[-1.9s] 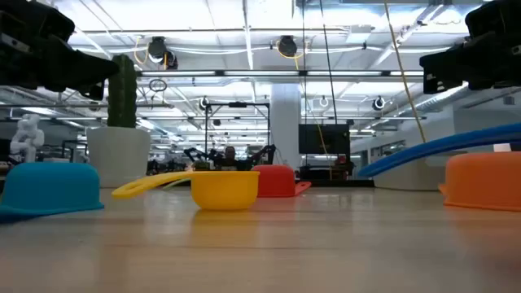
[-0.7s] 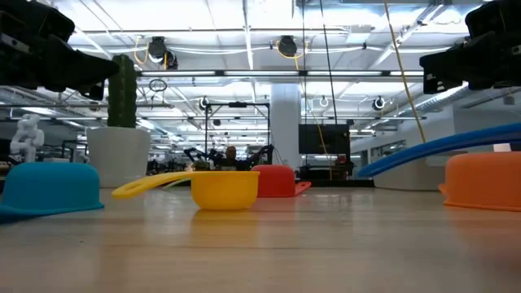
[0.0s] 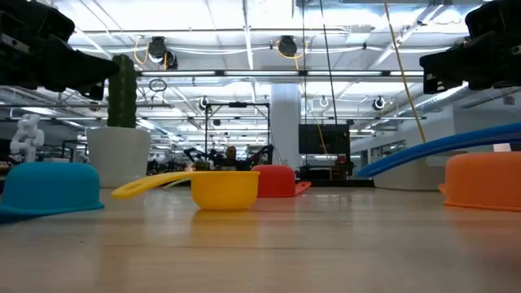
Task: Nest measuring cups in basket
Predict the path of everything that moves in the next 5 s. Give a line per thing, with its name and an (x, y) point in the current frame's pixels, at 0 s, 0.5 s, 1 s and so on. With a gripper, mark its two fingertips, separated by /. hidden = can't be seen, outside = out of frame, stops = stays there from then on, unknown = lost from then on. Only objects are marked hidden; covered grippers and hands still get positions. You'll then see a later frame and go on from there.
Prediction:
robot's left gripper: (119, 70)/(116, 68) (119, 70)/(116, 68) (119, 70)/(116, 68) (119, 70)/(116, 68) (119, 70)/(116, 68) (122, 66)/(119, 65) (119, 23)/(117, 20) outside outside (241, 2)/(240, 0) (252, 23)/(251, 21)
robot's right gripper: (427, 74)/(427, 74) (427, 74)/(427, 74) (427, 73)/(427, 73) (427, 74)/(427, 74) (427, 74)/(427, 74) (427, 73)/(427, 73) (426, 64)/(426, 64) (418, 58)/(418, 58) (406, 66)/(405, 68) (398, 45)/(393, 53) (395, 92)/(391, 98)

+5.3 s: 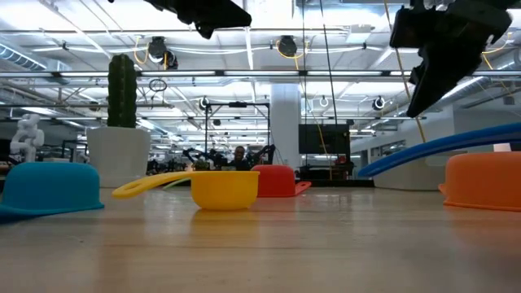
orange measuring cup: (487, 181) (487, 181) (487, 181) (402, 181) (378, 181) stops
robot's left gripper: (251, 24)/(251, 22) (250, 16)/(249, 14) outside outside outside (325, 26)/(324, 13) (347, 81)/(346, 72) (360, 104)/(359, 97) (438, 67)/(451, 52) (415, 133)/(428, 134) (358, 182)/(363, 191)
robot's right gripper: (419, 105)/(414, 111) (495, 121)/(491, 124) outside (447, 175)/(442, 176) (450, 157)/(444, 161) (417, 156)/(417, 156) (431, 177)/(431, 177) (423, 181)/(430, 182) (411, 177)/(419, 179) (391, 179)/(401, 184) (395, 185)/(404, 198)

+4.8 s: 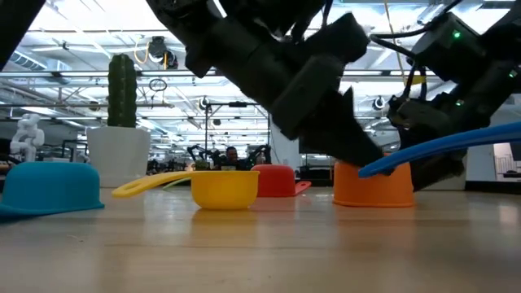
orange measuring cup: (374, 181) (374, 181) (381, 181) (381, 181) (381, 181) (381, 175) (380, 168) (363, 164) (330, 118) (324, 70) (338, 60)
robot's left gripper: (380, 167)/(388, 173) (345, 186)/(350, 196) (347, 186)/(353, 196) (350, 187)/(355, 198) (351, 185)/(356, 196) (351, 184)/(356, 195) (341, 177)/(342, 186) (263, 121)/(260, 122) (223, 136)/(224, 137) (240, 119)/(242, 116) (254, 104)/(257, 100)
robot's right gripper: (395, 186)/(405, 196) (400, 185)/(409, 201) (429, 191)/(441, 207) (468, 201)/(482, 217) (458, 197)/(471, 214) (464, 208)/(469, 219) (460, 211)/(460, 211) (417, 172)/(417, 172) (376, 123)/(376, 123) (366, 77)/(366, 77) (383, 54)/(383, 54)

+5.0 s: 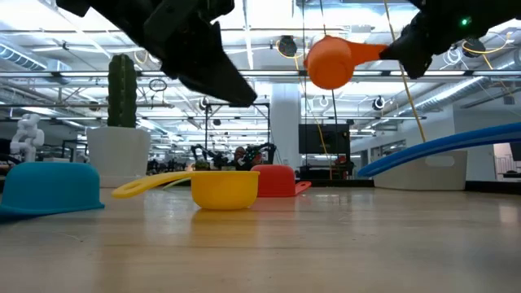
orange measuring cup: (338, 60) (330, 90) (335, 116) (331, 114) (328, 111) (290, 68) (268, 76) (323, 93) (321, 91) (304, 84) (287, 77)
robot's left gripper: (254, 104)/(257, 100) (265, 90)/(268, 85) (260, 101)/(264, 99) (267, 91)/(272, 87) (273, 70)/(278, 67) (236, 14)/(242, 9) (223, 28)/(228, 24) (215, 29)/(221, 24) (221, 24)/(227, 19) (240, 19)/(244, 13) (243, 37)/(241, 34)
robot's right gripper: (383, 54)/(383, 54) (374, 76)/(374, 76) (375, 93)/(375, 93) (373, 100)/(373, 100) (362, 93)/(362, 93) (321, 82)/(321, 82) (305, 62)/(305, 62) (344, 71)/(344, 71) (373, 77)/(373, 77) (340, 91)/(340, 91) (330, 80)/(330, 80)

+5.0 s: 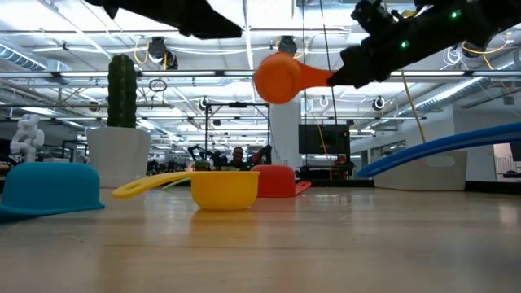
orange measuring cup: (287, 77) (288, 65) (288, 55) (286, 56) (283, 59) (284, 55) (285, 47) (287, 42) (287, 43) (287, 43) (300, 35)
robot's left gripper: (243, 37)/(241, 34) (256, 42)/(255, 42) (255, 49)/(255, 49) (252, 52)/(252, 52) (250, 53)/(251, 55) (246, 57)/(246, 60) (250, 46)/(250, 47) (253, 47)/(253, 49) (253, 49)/(253, 49) (253, 46)/(253, 46) (268, 49)/(268, 49)
robot's right gripper: (330, 80)/(330, 80) (330, 61)/(330, 61) (329, 60)/(329, 60) (328, 59)/(328, 59) (327, 58)/(327, 58) (330, 49)/(330, 49) (329, 47)/(329, 47) (329, 47)/(329, 47) (329, 47)/(329, 47) (340, 43)/(347, 42) (355, 10)/(366, 6)

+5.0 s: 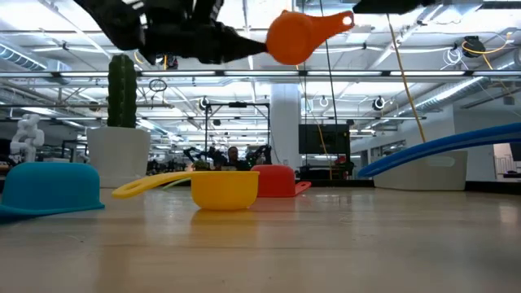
orange measuring cup: (300, 35) (311, 46) (310, 46) (310, 46) (313, 46) (321, 46) (336, 63) (361, 93) (387, 120) (407, 140) (415, 147)
robot's left gripper: (268, 49)/(268, 49) (279, 62)/(279, 63) (278, 62)/(278, 62) (278, 62)/(278, 62) (278, 62)/(278, 62) (275, 78)/(277, 79) (255, 85)/(261, 85) (253, 93)/(258, 91) (255, 90)/(260, 88) (256, 86)/(261, 84) (257, 82)/(262, 80)
robot's right gripper: (355, 10)/(366, 6) (347, 17)/(356, 9) (341, 18)/(346, 13) (342, 23)/(345, 20) (343, 23)/(345, 22) (347, 22)/(347, 22) (362, 33)/(362, 33) (378, 66)/(378, 66) (397, 97)/(397, 97) (410, 119)/(410, 119) (413, 135)/(413, 135)

